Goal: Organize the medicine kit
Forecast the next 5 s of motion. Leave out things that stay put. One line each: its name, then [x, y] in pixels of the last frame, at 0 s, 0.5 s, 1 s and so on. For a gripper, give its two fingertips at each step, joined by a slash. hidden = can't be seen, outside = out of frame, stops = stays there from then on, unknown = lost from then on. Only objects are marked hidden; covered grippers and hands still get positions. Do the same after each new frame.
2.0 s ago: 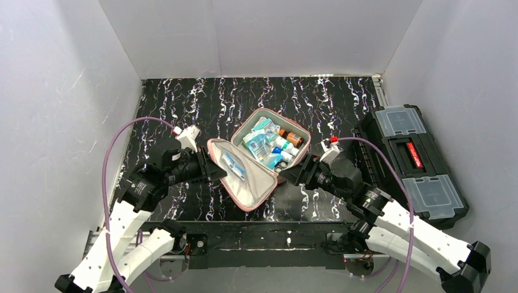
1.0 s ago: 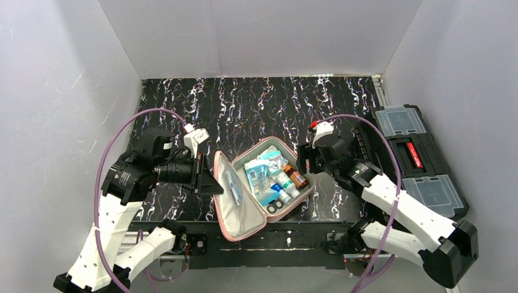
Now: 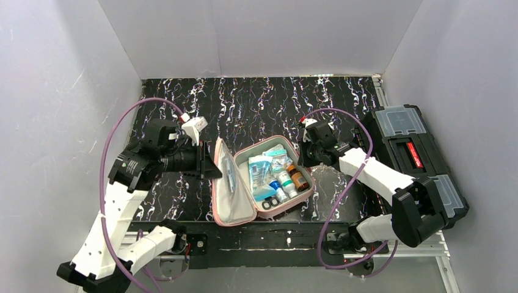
robot's left gripper: [221, 173]/[222, 173] [227, 146]/[228, 146] [238, 137]/[239, 137] [243, 138]/[244, 138] [243, 143]/[244, 143] [243, 143]/[247, 143] [242, 138]/[248, 138] [227, 162]/[236, 162] [217, 175]/[232, 174] [211, 180]/[230, 178] [217, 153]/[237, 152]
robot's right gripper: [300, 162]/[300, 162] [301, 172]/[301, 172] [295, 178]/[295, 178] [282, 181]/[290, 182] [280, 164]/[292, 165] [255, 157]/[265, 158] [247, 154]/[255, 157] [267, 166]/[277, 169] [283, 174]/[296, 176] [294, 188]/[307, 188] [291, 211]/[296, 210]

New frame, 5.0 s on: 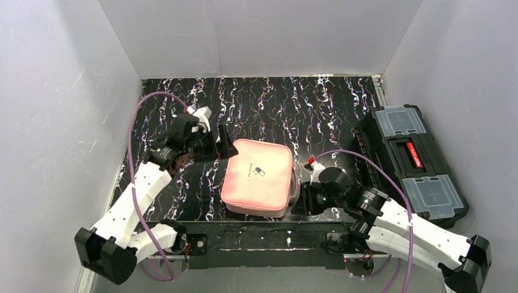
pink zippered medicine case: [258, 177] [258, 177] [258, 177] [255, 174] [252, 172] [249, 173] [247, 174] stops
robot's left gripper: [217, 154]/[237, 152] [231, 131]/[250, 130] [246, 127]/[263, 125] [244, 135]/[259, 130] [231, 143]/[246, 137] [221, 148]/[237, 141] [214, 155]/[230, 147] [211, 168]/[226, 158] [209, 166]/[225, 156] [206, 165]/[223, 157] [204, 164]/[222, 157]
robot's right gripper: [291, 211]/[297, 209] [289, 222]/[289, 222] [277, 221]/[277, 221] [276, 211]/[276, 211] [276, 200]/[276, 200] [282, 187]/[282, 187] [284, 179]/[284, 179] [285, 163]/[285, 163] [288, 162]/[288, 162] [292, 167]/[292, 167] [285, 169]/[286, 169]

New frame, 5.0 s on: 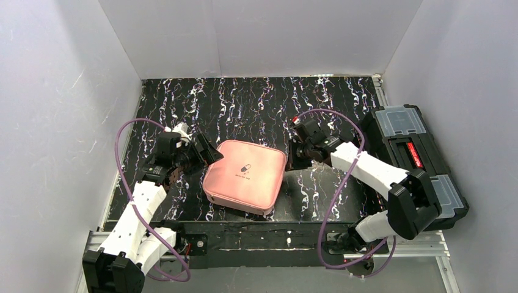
robot's left gripper: [204, 164]/[222, 157] [202, 164]/[220, 157] [202, 166]/[220, 160] [203, 176]/[221, 170] [200, 185]/[218, 178] [198, 193]/[216, 182] [200, 193]/[218, 182] [202, 193]/[220, 183] stops
robot's right gripper: [286, 169]/[286, 169] [280, 165]/[280, 165] [284, 163]/[297, 162] [286, 191]/[298, 188] [278, 211]/[290, 207] [265, 217]/[278, 212] [256, 214]/[268, 211] [258, 211]/[265, 210] [257, 210]/[260, 210] [259, 206]/[261, 206] [258, 205]/[262, 205]

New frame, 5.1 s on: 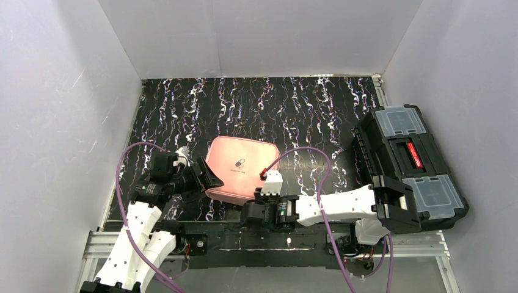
pink zippered medicine case: [240, 172] [241, 172] [241, 172] [242, 171] [240, 171] [236, 172] [236, 172] [238, 173] [242, 175] [246, 177] [250, 177]
robot's left gripper: [206, 193]/[223, 184] [206, 193]/[223, 184] [207, 192]/[224, 184] [208, 193]/[224, 184] [209, 198]/[225, 188] [212, 205]/[227, 192] [216, 200]/[229, 189] [221, 196]/[225, 192] [225, 195]/[225, 195] stops
robot's right gripper: [257, 205]/[263, 205] [256, 206]/[262, 205] [257, 206]/[260, 206] [262, 204]/[262, 204] [260, 205]/[260, 205] [244, 211]/[244, 211] [241, 214]/[241, 214] [242, 215]/[242, 215] [248, 218]/[248, 218] [264, 217]/[264, 217] [284, 205]/[284, 205]

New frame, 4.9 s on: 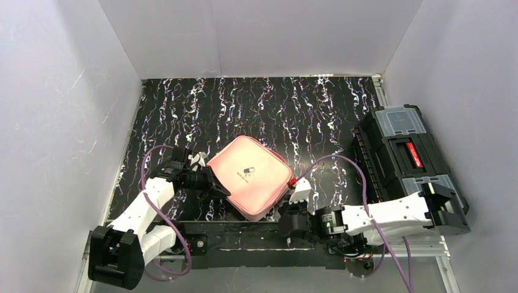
pink zippered medicine case: [250, 177] [249, 174] [252, 172] [258, 172] [255, 170] [251, 167] [251, 167] [256, 168] stops
robot's left gripper: [228, 195]/[228, 195] [228, 192]/[229, 191] [228, 186]/[229, 186] [228, 173]/[230, 171] [215, 172]/[229, 164] [212, 191]/[228, 181] [216, 190]/[229, 181] [222, 185]/[225, 183] stops
robot's right gripper: [281, 208]/[281, 208] [296, 187]/[296, 187] [298, 189]/[298, 189] [286, 209]/[286, 209] [274, 213]/[274, 213] [254, 213]/[254, 213] [253, 213]/[253, 213] [259, 213]/[259, 213] [275, 211]/[275, 211] [297, 198]/[297, 198] [285, 201]/[293, 200]

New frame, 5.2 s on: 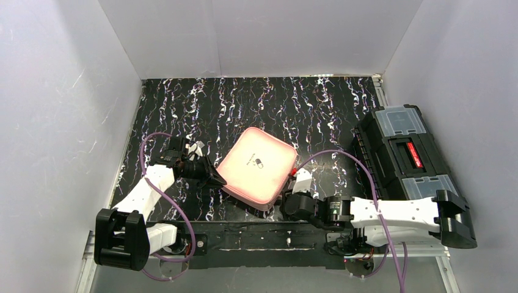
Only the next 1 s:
robot's right gripper: [280, 208]/[291, 205] [268, 214]/[280, 208] [263, 209]/[273, 205]

